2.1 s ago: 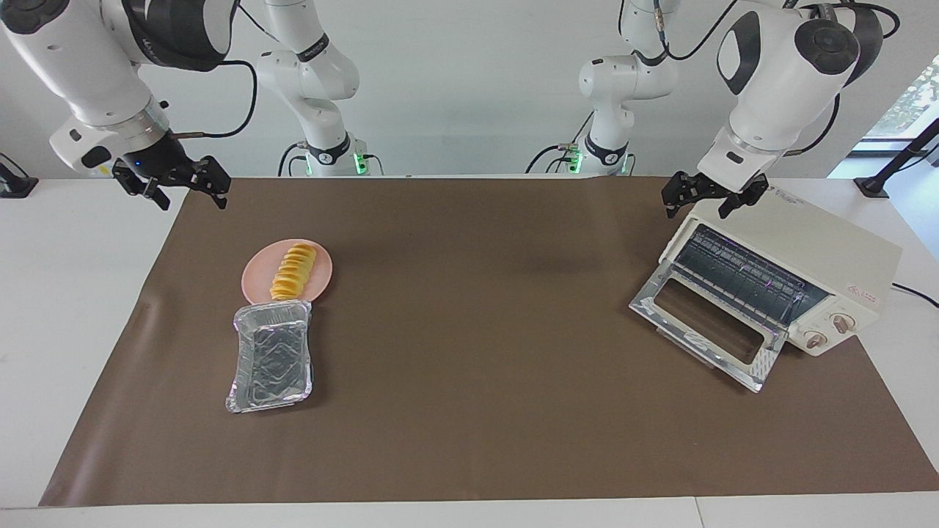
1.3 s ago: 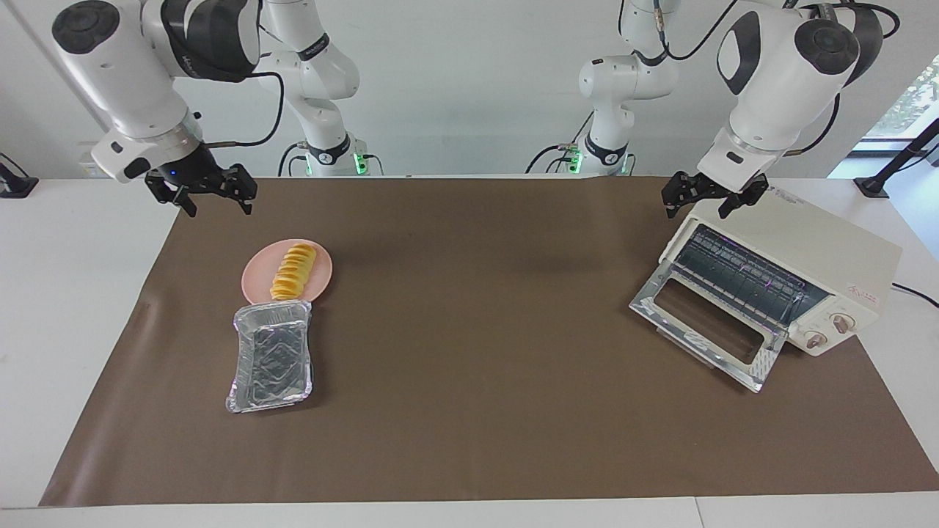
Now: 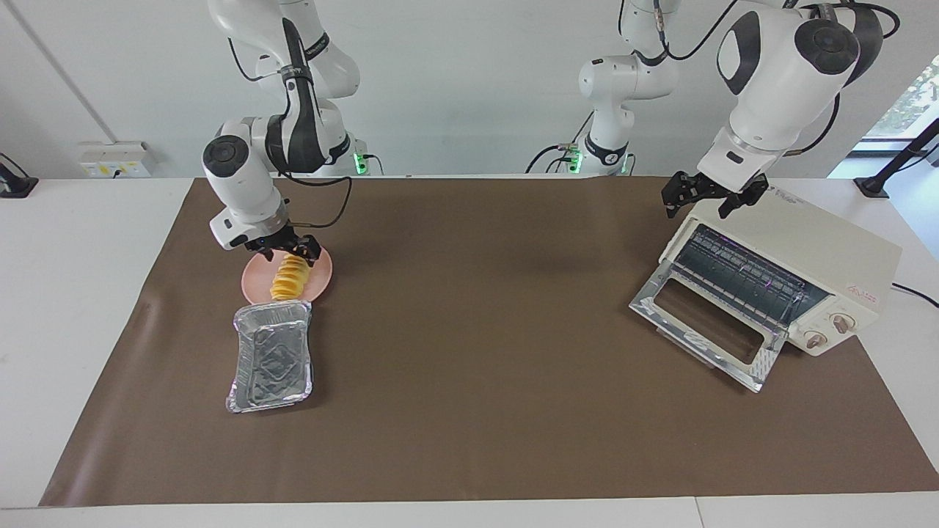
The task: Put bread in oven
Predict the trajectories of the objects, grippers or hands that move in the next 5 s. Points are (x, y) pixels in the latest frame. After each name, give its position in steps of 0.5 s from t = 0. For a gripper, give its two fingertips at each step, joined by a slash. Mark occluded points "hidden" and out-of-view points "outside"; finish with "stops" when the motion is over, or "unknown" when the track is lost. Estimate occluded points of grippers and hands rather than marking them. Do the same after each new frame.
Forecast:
ridged yellow bread loaf: (293, 271) (293, 271) (293, 271) (288, 264) (280, 251) (252, 285) (250, 338) (269, 354) (276, 354) stops
robot's right gripper: (273, 259)/(311, 265) (277, 264)/(312, 273) (286, 268)/(308, 273) (289, 262)/(304, 266) (276, 244)/(293, 248) (247, 278)/(269, 280) (243, 330)/(267, 330) (262, 349)/(284, 349) (254, 343)/(295, 343) (217, 348)/(264, 343) (210, 363)/(255, 360)

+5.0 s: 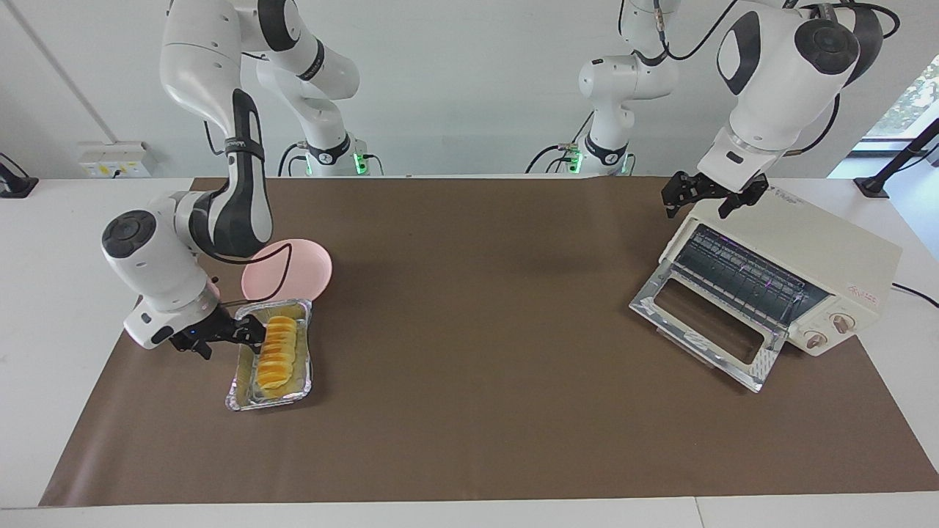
ridged yellow bread loaf: (277, 353) (276, 353) (272, 355) (325, 346) (418, 333) (471, 329) (487, 333) (488, 335) (483, 345) stops
aluminium foil tray: (271, 355) (270, 355) (264, 356) (322, 347) (418, 332) (472, 329) (489, 333) (491, 333) (489, 340) stops
robot's left gripper: (673, 214)/(722, 214) (673, 214)/(722, 214) (673, 214)/(722, 214) (673, 214)/(722, 214) (673, 214)/(722, 214) (674, 214)/(722, 214) (674, 214)/(722, 214) (678, 223)/(728, 222) (678, 223)/(728, 223) (674, 224)/(724, 224) (647, 237)/(693, 233)
robot's right gripper: (210, 363)/(255, 359) (228, 366)/(250, 364) (244, 362)/(244, 362) (290, 357)/(290, 357) (388, 343)/(389, 343) (462, 334)/(462, 334) (460, 344)/(460, 344) (453, 340)/(469, 337) (407, 323)/(448, 317) (283, 263)/(332, 261) (184, 217)/(236, 219)

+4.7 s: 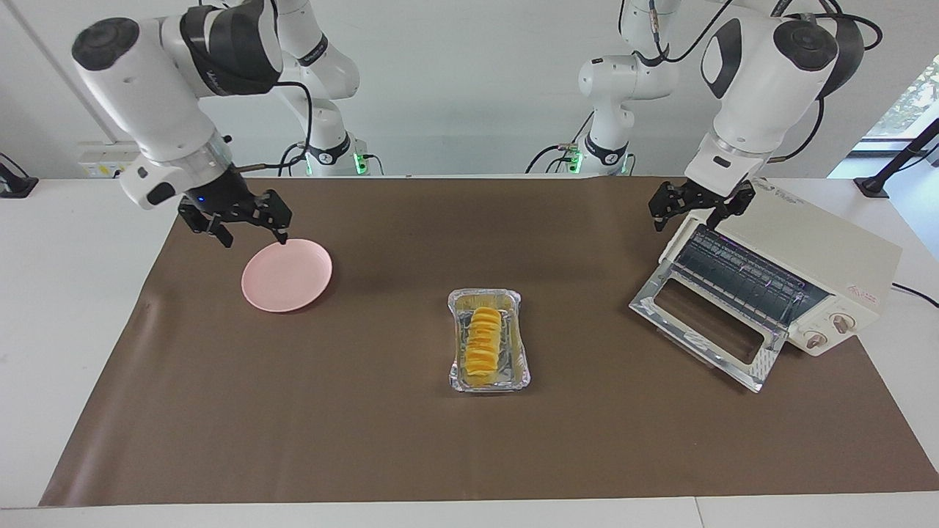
ridged yellow bread loaf: (483, 345) (483, 345) (483, 345) (483, 345) (483, 345) (483, 345) (478, 341) (484, 344) (542, 337) (676, 328) (711, 324)
aluminium foil tray: (489, 340) (489, 340) (489, 340) (489, 340) (489, 340) (489, 340) (485, 339) (492, 343) (555, 335) (694, 327) (725, 320)
robot's left gripper: (663, 227)/(711, 226) (609, 245)/(655, 240) (468, 315)/(510, 301) (428, 326)/(469, 313) (428, 334)/(468, 322) (430, 333)/(465, 323) (435, 326)/(445, 323) (451, 325)/(453, 324) (533, 317)/(536, 316) (629, 319)/(630, 317) (668, 317)/(670, 315)
robot's right gripper: (234, 245)/(285, 242) (175, 208)/(229, 211) (192, 214)/(244, 216) (192, 206)/(244, 209) (192, 208)/(244, 210) (192, 208)/(243, 210) (189, 200)/(241, 203) stops

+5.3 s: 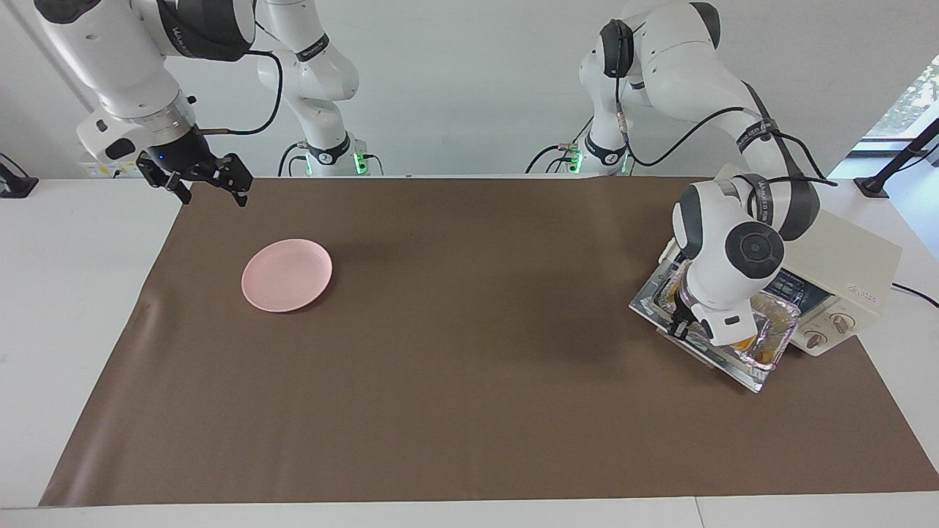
ridged yellow bread loaf: (726, 321) (741, 308) (756, 308) (749, 303) (734, 295) (737, 287) stops
aluminium foil tray: (735, 315) (750, 305) (764, 301) (758, 297) (744, 289) (745, 283) stops
robot's left gripper: (675, 321)/(677, 319) (699, 318)/(700, 316) (713, 306)/(714, 304) (700, 303)/(701, 301) (699, 292)/(700, 290) (697, 283)/(698, 280) (702, 284)/(703, 282) (709, 284)/(710, 282) (707, 287)/(711, 278) (704, 301)/(722, 268) (697, 304)/(718, 271)

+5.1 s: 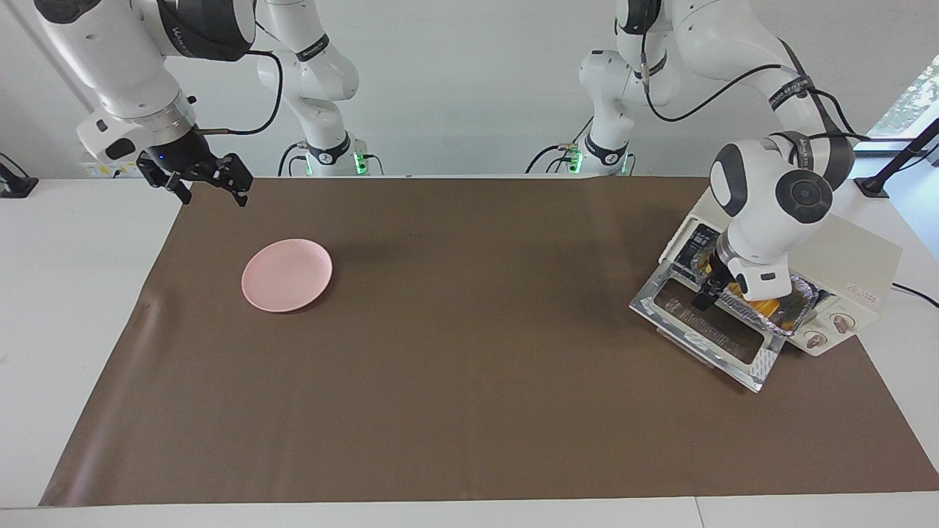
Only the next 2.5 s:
robot's left gripper: (692, 304)/(714, 271) (686, 284)/(715, 252) (689, 217)/(731, 197) (693, 190)/(740, 184) stops

